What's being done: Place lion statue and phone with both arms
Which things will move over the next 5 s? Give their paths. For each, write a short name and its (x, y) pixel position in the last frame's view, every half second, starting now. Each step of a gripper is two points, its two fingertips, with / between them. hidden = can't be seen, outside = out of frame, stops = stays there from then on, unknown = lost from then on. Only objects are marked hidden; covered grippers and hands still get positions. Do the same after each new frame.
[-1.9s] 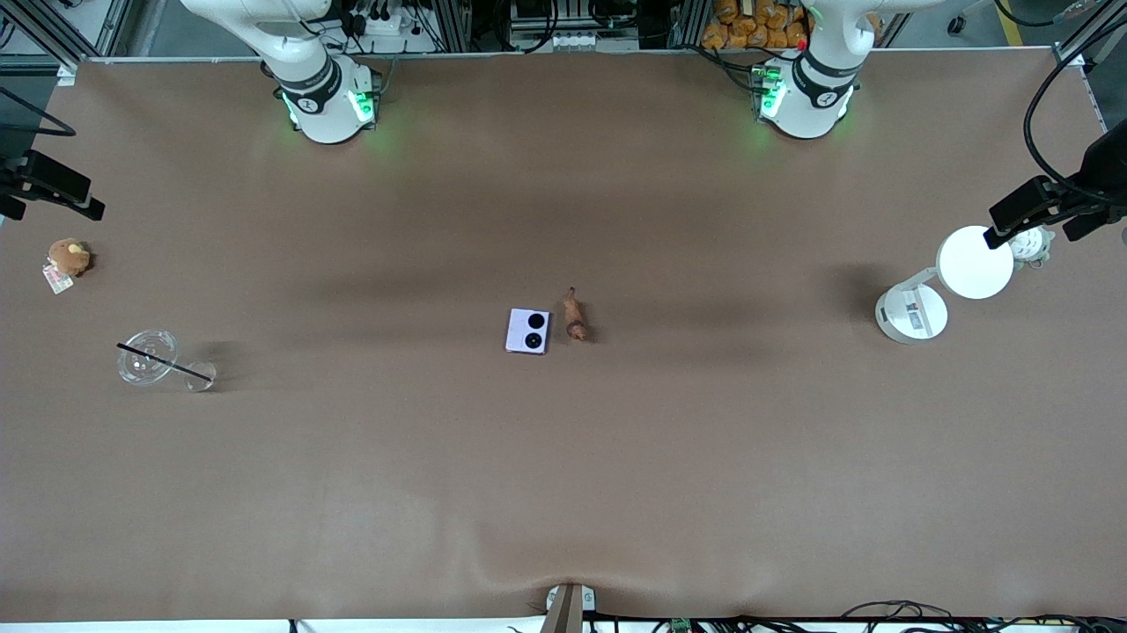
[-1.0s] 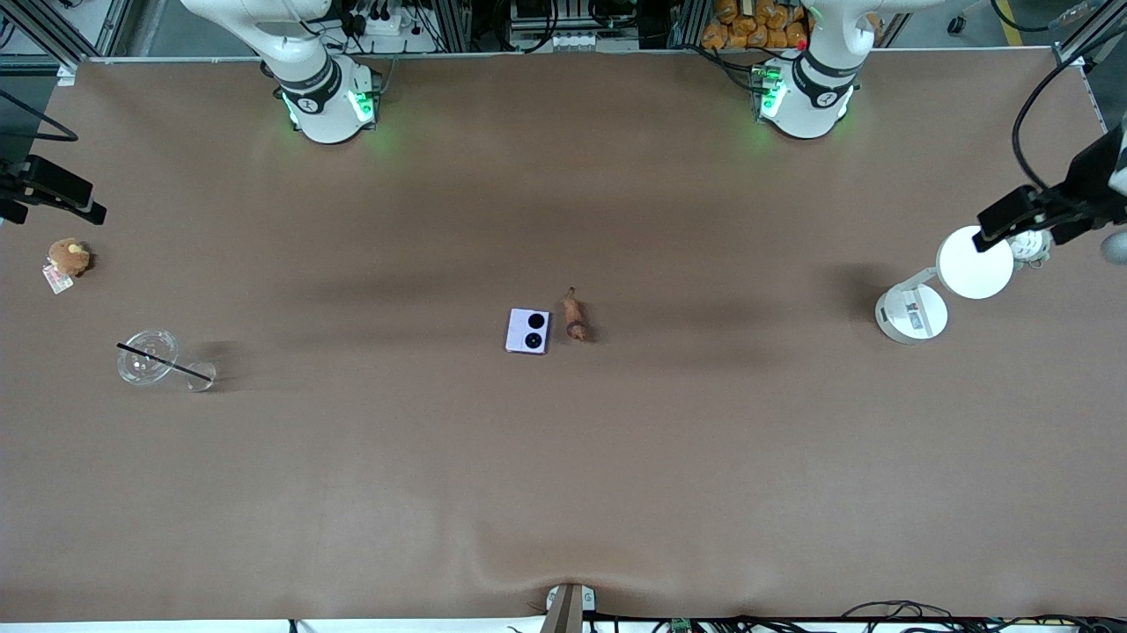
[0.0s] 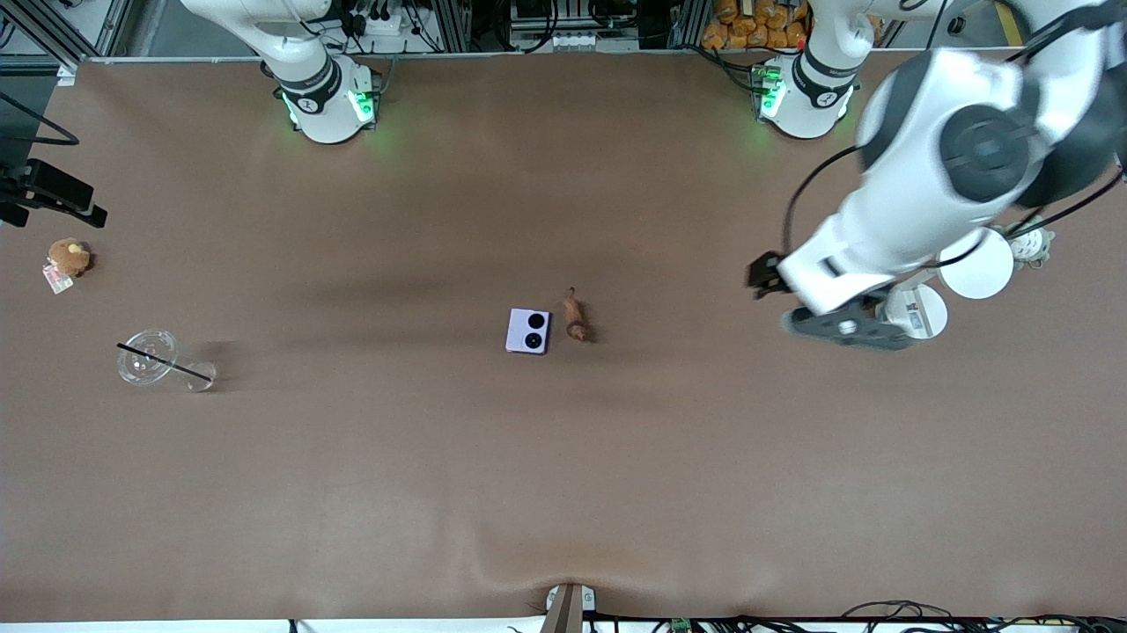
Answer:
brown lion statue: (574, 316) (574, 316) (574, 316) hidden hidden hidden hidden hidden hidden (836, 309) (851, 318)
robot's left gripper: (765, 295)/(831, 305) (665, 330)/(724, 338) (597, 366)/(651, 368) (564, 337)/(614, 329) (567, 326)/(614, 317) (558, 323)/(601, 316) (574, 328)/(591, 325) (623, 324)/(642, 320) (719, 318)/(739, 314) (826, 318)/(846, 316) (843, 324)/(860, 322)
robot's right gripper: (30, 221)/(103, 221) (31, 222)/(104, 222) (31, 222)/(104, 222) (32, 222)/(104, 223) (33, 223)/(105, 224) (33, 223)/(105, 224) (33, 224)/(105, 224) (56, 230)/(127, 230) (185, 261)/(253, 261) (314, 281)/(377, 278) (413, 314)/(469, 310)

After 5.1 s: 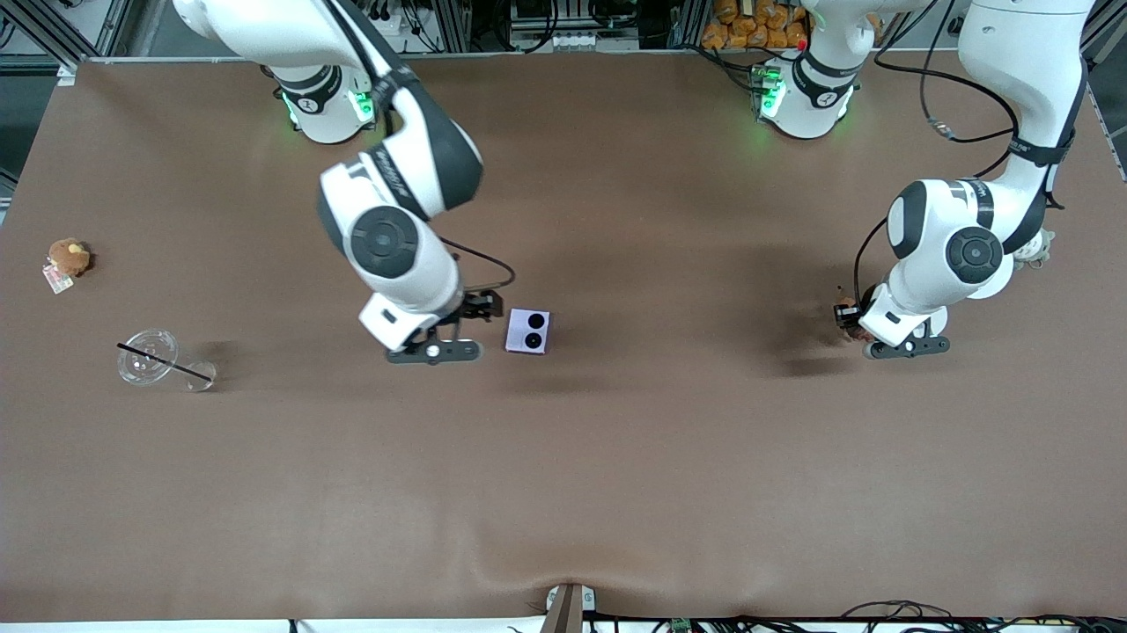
lavender flip phone: (527, 331) (527, 331) (527, 331) (527, 331) (527, 331) (527, 331) (473, 349) (392, 377) (309, 400) (260, 401) (251, 397)
robot's left gripper: (846, 325)/(863, 323) (850, 328)/(867, 326) (849, 332)/(875, 330) (849, 338)/(899, 335) (901, 356)/(962, 351) (991, 314)/(1064, 304) (958, 250)/(1033, 248) (995, 245)/(1072, 248) (1004, 237)/(1082, 238) stops
robot's right gripper: (430, 318)/(485, 315) (489, 329)/(539, 330) (504, 332)/(550, 335) (502, 332)/(546, 336) (504, 332)/(548, 338) (509, 332)/(547, 338) (497, 342)/(534, 350) (394, 379)/(434, 390) (288, 403)/(329, 409) (232, 402)/(273, 404) (232, 400)/(272, 402)

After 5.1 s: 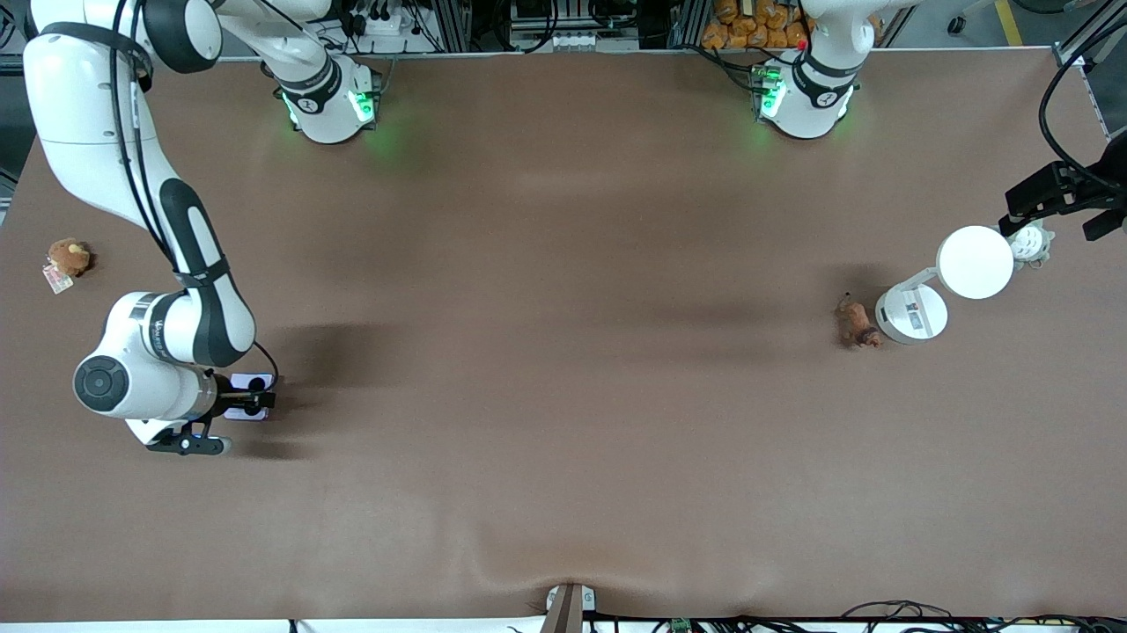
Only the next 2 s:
robot's right gripper: (228, 399)/(267, 401) (224, 396)/(269, 399) (194, 414)/(244, 417) (123, 371)/(184, 372) (76, 278)/(145, 278)

